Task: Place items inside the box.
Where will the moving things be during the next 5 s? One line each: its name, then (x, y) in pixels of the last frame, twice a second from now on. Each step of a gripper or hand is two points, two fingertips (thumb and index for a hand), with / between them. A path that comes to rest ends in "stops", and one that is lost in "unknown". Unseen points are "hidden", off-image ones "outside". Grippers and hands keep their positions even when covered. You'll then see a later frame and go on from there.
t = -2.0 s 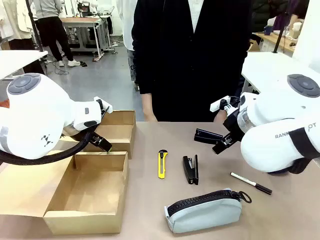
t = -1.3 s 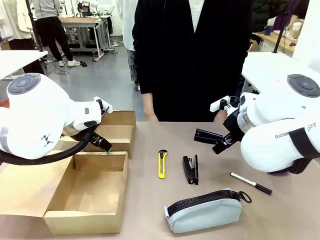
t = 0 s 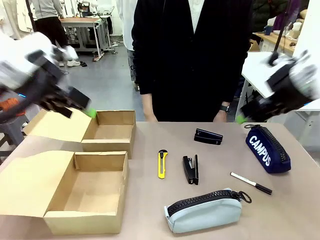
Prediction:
white marker with black cap: (251, 184) (251, 184) (251, 184) (251, 184) (251, 184) (251, 183) (251, 178) (215, 125) (182, 98) (107, 113) (108, 137)
hand on the left: (158, 125)/(154, 131) (158, 125)/(155, 131) (159, 125)/(155, 131) (158, 125)/(155, 131) (157, 124)/(153, 131) (155, 123)/(151, 130) (154, 121)/(150, 128) (162, 119)/(158, 123) (179, 98)/(189, 107) (107, 116)/(100, 119) (123, 115)/(107, 122)
hand on the right: (213, 125)/(215, 132) (214, 125)/(217, 132) (214, 125)/(217, 132) (214, 125)/(217, 131) (222, 117)/(222, 126) (237, 165)/(248, 178) (245, 173)/(255, 190) (212, 125)/(213, 134) (181, 95)/(183, 101) (201, 106)/(202, 110) (214, 124)/(216, 131)
robot's left gripper: (90, 113)/(70, 114) outside outside outside stops
robot's right gripper: (266, 117)/(243, 117) outside outside outside outside outside outside outside outside outside (306, 145)/(283, 147)

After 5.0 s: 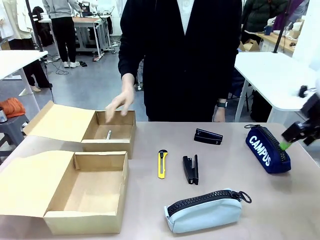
navy blue pencil case: (268, 149) (268, 149) (268, 149) (268, 149) (269, 149) (270, 149) (305, 148) (317, 148) (307, 149) (293, 150) (288, 152)
black stapler: (208, 136) (208, 136) (208, 136) (208, 136) (208, 136) (208, 136) (208, 136) (208, 137) (201, 129) (168, 118) (114, 125)
hand on the left: (123, 115)/(107, 122) (152, 116)/(150, 121) (134, 122)/(131, 128) (130, 125)/(126, 132) (128, 125)/(125, 131) (146, 124)/(143, 130) (172, 114)/(170, 121) (204, 129)/(213, 136) (206, 124)/(213, 133) (176, 115)/(173, 123) (121, 127)/(110, 126)
hand on the right: (214, 124)/(216, 131) (198, 125)/(202, 131) (199, 125)/(202, 132) (201, 127)/(203, 134) (201, 126)/(204, 133) (210, 127)/(213, 134) (214, 127)/(217, 134) (215, 126)/(218, 133) (215, 126)/(217, 133) (213, 127)/(216, 134) (212, 127)/(214, 134)
robot's right gripper: (306, 145)/(283, 147) (289, 150)/(267, 152) (279, 148)/(259, 150) (269, 150)/(267, 151) (270, 150)/(267, 150) (271, 149)/(270, 149) (319, 150)/(318, 150) outside (305, 150)/(305, 152) outside (304, 153)/(304, 155)

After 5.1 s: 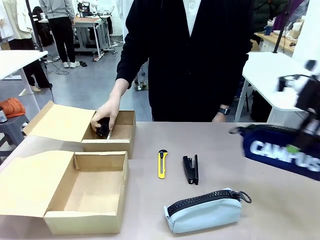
navy blue pencil case: (287, 152) (240, 147) (192, 143) (102, 140) (90, 153) (86, 174) (90, 179) (96, 184) (102, 186) stops
hand on the left: (110, 129)/(98, 127) (114, 122)/(100, 123) (117, 116)/(102, 119) (166, 109)/(164, 114) (148, 122)/(144, 127) outside outside outside (145, 122)/(142, 128) (165, 117)/(163, 126) (167, 164)/(162, 173)
hand on the right: (211, 127)/(214, 134) (214, 127)/(216, 134) (217, 127)/(219, 134) (222, 128)/(223, 135) (210, 127)/(213, 134) outside outside (205, 127)/(207, 134) outside outside (218, 127)/(221, 134)
robot's right gripper: (285, 149)/(284, 150) (195, 144)/(194, 145) (191, 143)/(189, 143) (102, 137)/(100, 137) (91, 147)/(89, 147) (87, 169)/(85, 169) (88, 172)/(86, 171) (98, 184)/(96, 184) (105, 191)/(97, 190) (112, 190)/(93, 190) (116, 185)/(89, 185)

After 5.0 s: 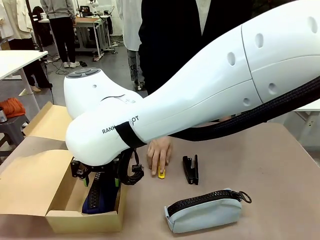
yellow utility knife: (162, 164) (161, 153) hidden hidden (120, 135) stops
hand on the left: (167, 164)/(162, 173) (166, 149)/(160, 165) outside outside (131, 120)/(123, 124) (135, 121)/(128, 127) (139, 123)/(134, 129) (142, 124)/(138, 131) (141, 124)/(137, 130) (149, 124)/(145, 130) (156, 123)/(152, 130)
hand on the right: (218, 127)/(221, 134) outside outside (219, 127)/(222, 134) outside outside outside outside (209, 125)/(212, 133) stops
robot's right gripper: (116, 185)/(89, 185) (112, 182)/(79, 183) (120, 207)/(74, 221) (130, 204)/(85, 217) (179, 189)/(140, 177) (179, 189)/(140, 177) (179, 189)/(140, 177) (199, 189)/(166, 168) (273, 151)/(250, 118) outside outside

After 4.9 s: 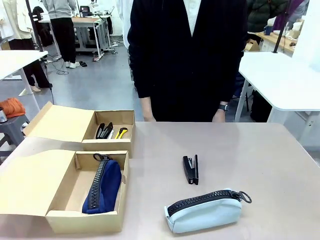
light blue pencil case: (205, 211) (205, 211) (205, 211) (205, 212) (199, 182) (189, 124) (164, 105) (115, 112) (122, 125) (123, 129) (122, 131)
hand on the left: (156, 124)/(152, 130) (154, 123)/(150, 130) (152, 122)/(149, 129) (151, 120)/(147, 127) (150, 119)/(146, 127) (165, 101)/(164, 109) (157, 88)/(154, 97) (115, 100)/(104, 99) (123, 115)/(112, 119) (123, 123)/(113, 126) (125, 123)/(114, 129)
hand on the right: (212, 124)/(215, 131) (208, 135)/(209, 145) (205, 146)/(203, 159) (204, 187)/(197, 205) (202, 164)/(197, 181) (192, 110)/(182, 115) (190, 98)/(184, 98) (213, 119)/(215, 123) (217, 124)/(219, 130) outside (217, 125)/(219, 131)
robot's right gripper: outside outside outside (310, 163)/(300, 136) outside outside outside (238, 179)/(216, 166) (244, 177)/(220, 165) (203, 169)/(176, 168) (206, 172)/(180, 174)

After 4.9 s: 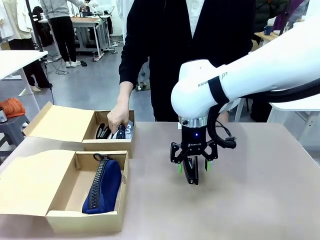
black stapler: (191, 170) (191, 170) (191, 170) (191, 170) (193, 170) (187, 162) (183, 163) (188, 167) (195, 172) (203, 177) (204, 178)
cardboard box with hinged lid: (87, 129) (87, 129) (87, 129) (87, 129) (87, 129) (87, 129) (87, 129) (93, 129) (100, 128) (107, 128) (109, 132)
hand on the left: (125, 126)/(114, 132) (127, 113)/(112, 117) (132, 118)/(123, 123) (138, 122)/(134, 130) (140, 122)/(136, 129) (144, 122)/(140, 129) (143, 120)/(138, 126) (137, 113)/(130, 118) (131, 103)/(120, 108) (125, 94)/(111, 98) (131, 107)/(123, 107)
hand on the right: (217, 125)/(219, 131) outside outside outside outside outside outside outside outside (115, 112)/(99, 128) (124, 123)/(124, 132)
robot's right gripper: (206, 170)/(181, 172) (204, 176)/(180, 178) (201, 177)/(184, 178) (196, 176)/(186, 176) (197, 175)/(186, 175) (192, 169)/(179, 166) (184, 174)/(169, 169) (180, 171)/(166, 167) (186, 180)/(171, 175) (197, 182)/(183, 177) (197, 182)/(183, 177)

